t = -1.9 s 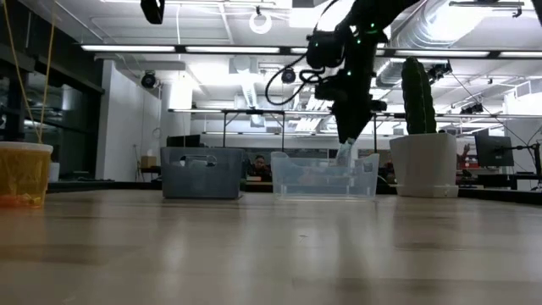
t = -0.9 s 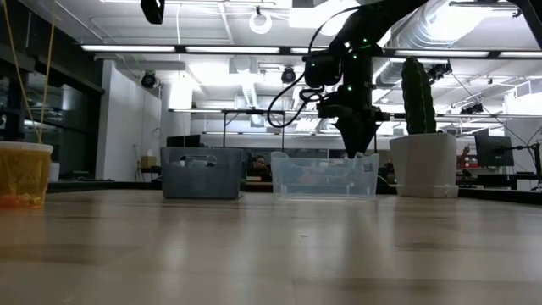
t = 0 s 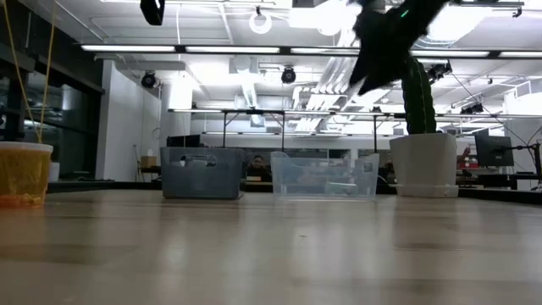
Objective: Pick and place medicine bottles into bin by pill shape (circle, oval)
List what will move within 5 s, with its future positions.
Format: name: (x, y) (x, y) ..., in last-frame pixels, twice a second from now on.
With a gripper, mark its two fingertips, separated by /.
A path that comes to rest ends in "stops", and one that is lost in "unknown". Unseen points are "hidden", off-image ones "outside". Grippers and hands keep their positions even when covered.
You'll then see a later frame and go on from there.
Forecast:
robot's right gripper: (351, 85)/(359, 95) (360, 8)/(360, 26) (360, 5)/(359, 22) (360, 3)/(359, 21) outside/(361, 15) outside outside outside outside outside outside

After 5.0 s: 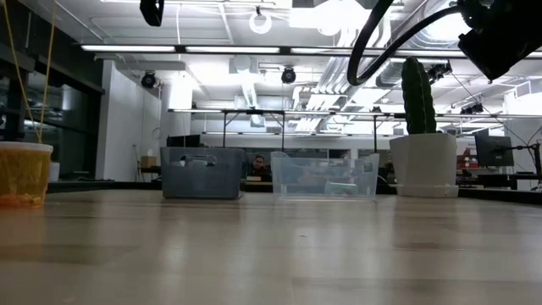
clear bottle with dark pills: hidden hidden hidden hidden (475, 72) (318, 20) (303, 18) (318, 70) (338, 142) (335, 173) (337, 181)
robot's right gripper: outside outside outside outside (444, 45)/(448, 58) (321, 8)/(323, 18) (309, 2)/(311, 12) (313, 62)/(317, 67) (337, 149)/(342, 149) (336, 172)/(341, 171) (324, 172)/(335, 170)

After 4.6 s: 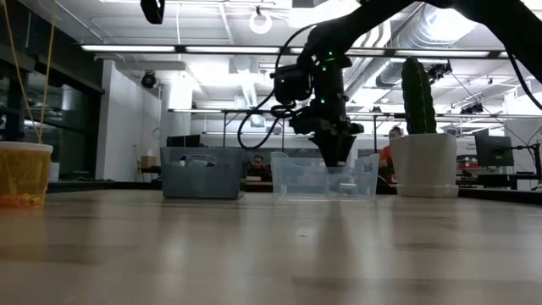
clear bottle with dark pills: (335, 179) (338, 181) (341, 184) stops
robot's right gripper: (334, 172)/(340, 172) (321, 163)/(333, 162) (297, 59)/(305, 75) outside/(315, 13) outside/(315, 13) outside/(315, 12) outside/(315, 9) outside/(314, 7) outside/(342, 2) outside outside

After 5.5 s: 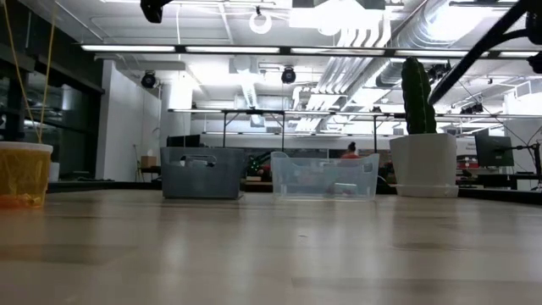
white medicine bottle: hidden hidden hidden hidden hidden hidden (523, 147) (433, 94) (321, 27) (294, 67) (317, 147)
robot's right gripper: outside outside outside outside outside outside outside (313, 18)/(317, 29) outside (299, 59)/(303, 66) (304, 137)/(310, 140)

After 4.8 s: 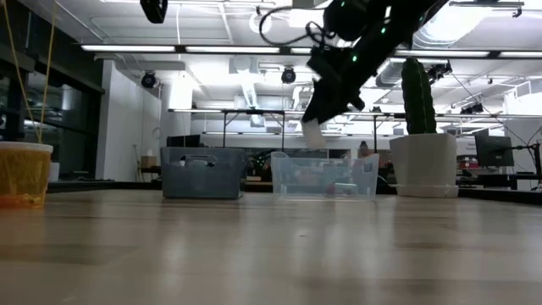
white medicine bottle: (313, 133) (323, 169) (317, 163) (311, 158) (282, 133) (237, 96) (227, 142) (208, 184) stops
robot's right gripper: (306, 121)/(311, 124) (314, 155)/(320, 156) (314, 153)/(321, 155) (312, 152)/(319, 153) (273, 87)/(278, 94) (238, 81)/(244, 89) (225, 127)/(232, 133) (230, 138)/(241, 145) (246, 97)/(257, 107) (300, 27)/(307, 49) outside/(317, 3)

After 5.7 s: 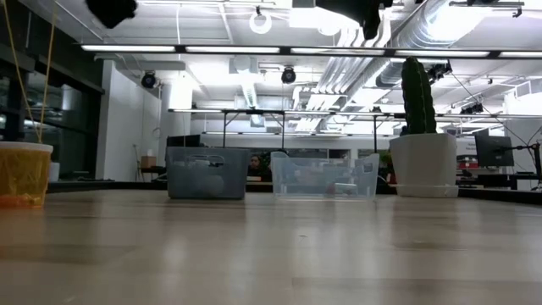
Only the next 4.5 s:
robot's left gripper: (135, 16)/outside (79, 71)/(39, 47) (61, 124)/(13, 109) (64, 135)/(12, 126) (46, 158)/outside (49, 158)/outside (45, 172)/outside (58, 153)/(18, 156) (57, 152)/(23, 155) (57, 154)/(13, 157)
robot's right gripper: outside/(316, 2) outside/(317, 9) outside/(318, 16) outside/(319, 21) (316, 2)/(320, 26) stops

